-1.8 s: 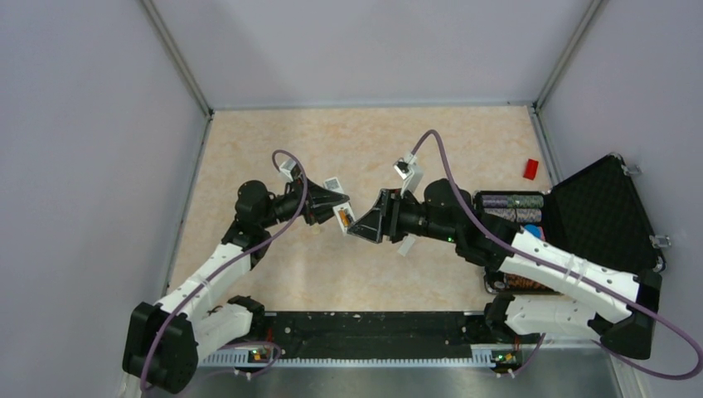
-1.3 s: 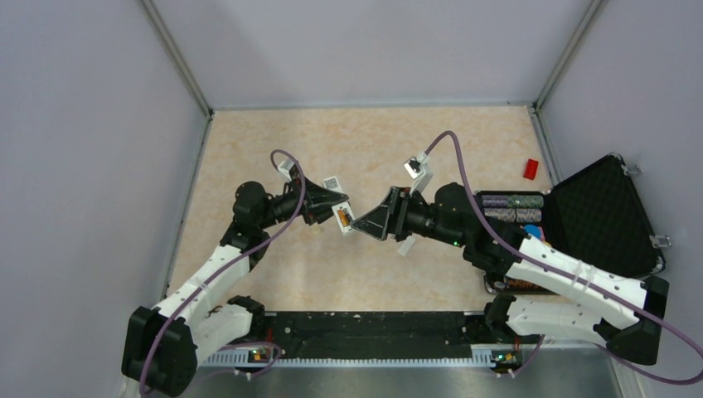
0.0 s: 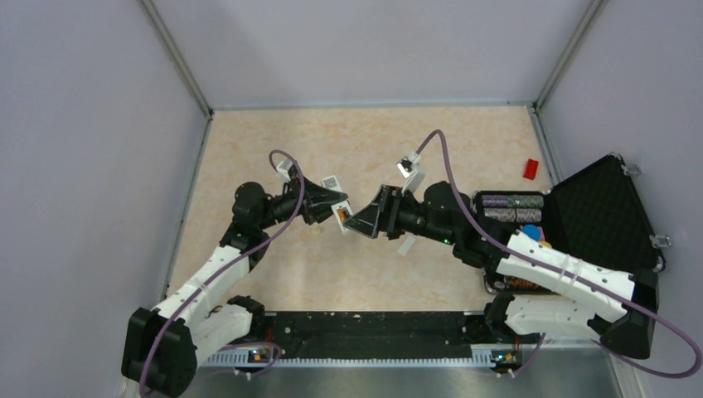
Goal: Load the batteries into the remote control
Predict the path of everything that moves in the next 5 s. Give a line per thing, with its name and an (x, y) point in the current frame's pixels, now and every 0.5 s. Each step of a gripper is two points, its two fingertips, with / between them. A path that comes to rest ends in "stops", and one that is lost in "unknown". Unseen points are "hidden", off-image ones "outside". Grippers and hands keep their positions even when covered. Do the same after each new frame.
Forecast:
robot's right gripper: (345, 221)/(360, 220) (352, 220)/(363, 219) (351, 221)/(360, 221) (347, 222)/(353, 223) (345, 223)/(349, 224) (338, 229)/(341, 230) (337, 226)/(342, 229) (335, 221)/(347, 224) (340, 231)/(348, 230) (341, 232)/(344, 232) (338, 228)/(351, 228)

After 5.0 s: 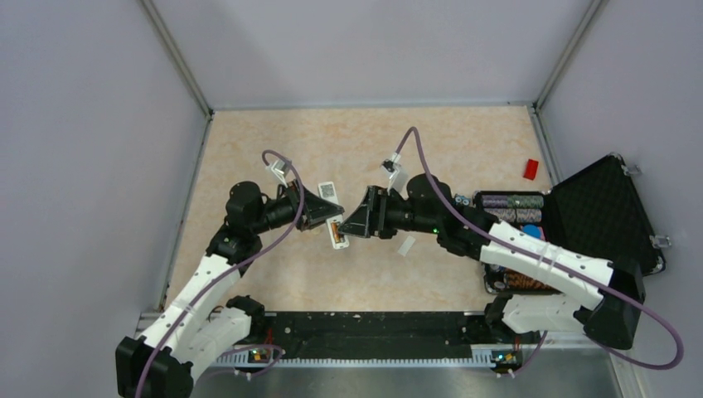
white remote control: (334, 215) (326, 217) (319, 219) (314, 220) (314, 221) (314, 222) (313, 223) (315, 223) stops
robot's left gripper: (341, 210)/(342, 208) (329, 216)/(332, 214) (316, 215)/(319, 213) (317, 217)/(320, 214) (317, 217)/(320, 215) (315, 218)/(318, 216) (314, 218)/(318, 216) (316, 220)/(319, 217) stops
robot's right gripper: (338, 228)/(352, 228) (379, 230)/(400, 235) (390, 246)/(413, 252) (393, 247)/(410, 254) (397, 247)/(409, 253) (397, 247)/(409, 252) (398, 247)/(405, 250) (396, 248)/(403, 250) (393, 242)/(404, 245) (391, 250)/(407, 253) (396, 251)/(404, 253)

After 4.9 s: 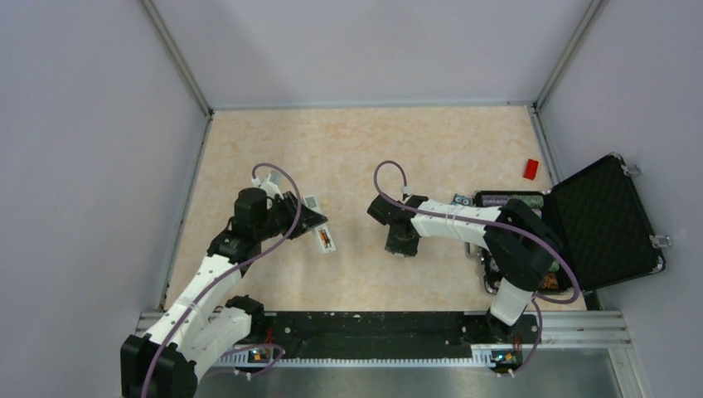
white remote control: (320, 224) (320, 224) (329, 223) (342, 216) (353, 211) (350, 217) (350, 217) (349, 217) (345, 220) (346, 224) (352, 235)
robot's left gripper: (321, 220)/(325, 218) (322, 221)/(325, 219) (332, 220)/(335, 218) (352, 215)/(355, 214) (359, 206)/(362, 205) (356, 210)/(359, 210) (357, 210)/(359, 210) (357, 211)/(360, 210) (347, 216)/(351, 215) (345, 216)/(349, 215) (350, 228)/(353, 226)
robot's right gripper: (395, 251)/(405, 253) (394, 251)/(401, 253) (389, 237)/(395, 238) (374, 243)/(380, 241) (370, 249)/(375, 247) (364, 246)/(370, 244) (362, 243)/(368, 241) (362, 243)/(367, 241) (376, 234)/(384, 233) (409, 214)/(421, 214) (413, 208)/(422, 208)

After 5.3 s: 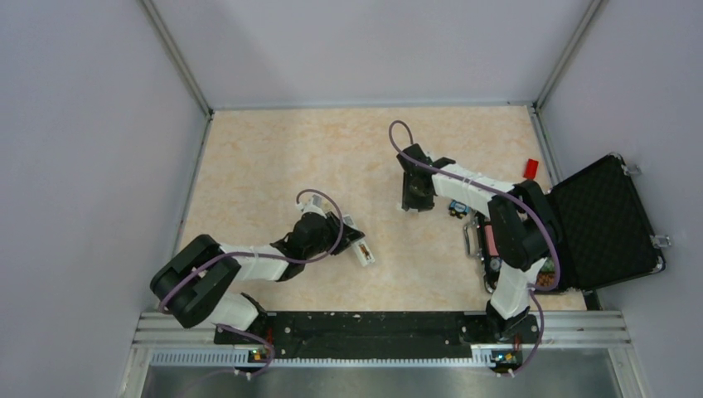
white battery cover: (408, 208) (408, 208) (408, 208) hidden hidden hidden hidden hidden hidden hidden (410, 227)
robot's left gripper: (359, 236)/(362, 233) (357, 238)/(360, 235) (351, 242)/(360, 232) (337, 249)/(348, 238) (333, 252)/(344, 240) (327, 240)/(340, 230) (318, 235)/(332, 226) (315, 232)/(328, 223) (314, 232)/(328, 223) (314, 233)/(328, 223) (320, 234)/(334, 225)
robot's right gripper: (408, 208)/(418, 209) (409, 208)/(420, 208) (410, 195)/(418, 196) (414, 204)/(420, 205) (410, 225)/(417, 226) (400, 217)/(412, 220) (396, 213)/(407, 218) (397, 215)/(405, 219) (395, 214)/(405, 219) (397, 217)/(403, 219) (404, 230)/(410, 232)

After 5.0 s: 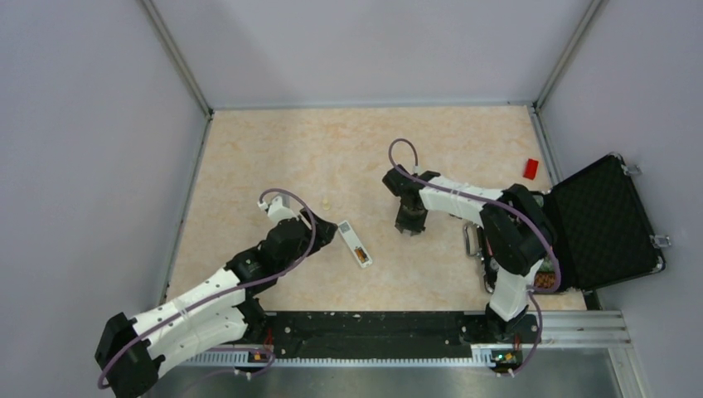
white battery cover: (410, 227) (429, 227) (449, 228) (455, 229) (455, 229) (453, 231) (452, 234) (451, 235) (448, 236) (443, 237) (427, 239)
robot's left gripper: (320, 234)/(335, 226) (340, 235)/(355, 227) (345, 235)/(360, 227) (344, 235)/(359, 228) (343, 235)/(358, 228) stops
robot's right gripper: (405, 231)/(411, 233) (402, 234)/(408, 235) (428, 222)/(450, 226) (434, 220)/(460, 222) (431, 220)/(456, 222) (431, 228)/(450, 233) (437, 231)/(461, 236) (427, 241)/(448, 249) (440, 241)/(462, 249) (435, 231)/(455, 237) (420, 229)/(435, 232)

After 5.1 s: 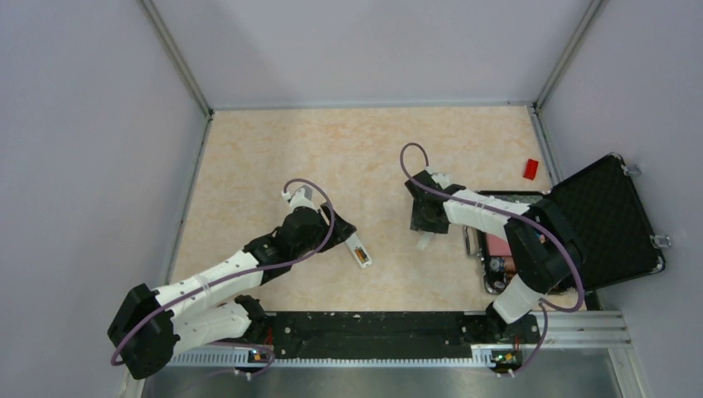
robot's left gripper: (339, 235)/(354, 228) (339, 235)/(354, 228) (338, 236)/(352, 228) (343, 237)/(357, 231) (350, 240)/(365, 236) (350, 240)/(365, 236) (350, 240)/(365, 235) (350, 240)/(365, 235) (351, 239)/(366, 235) (355, 239)/(369, 235) (365, 238)/(379, 234)

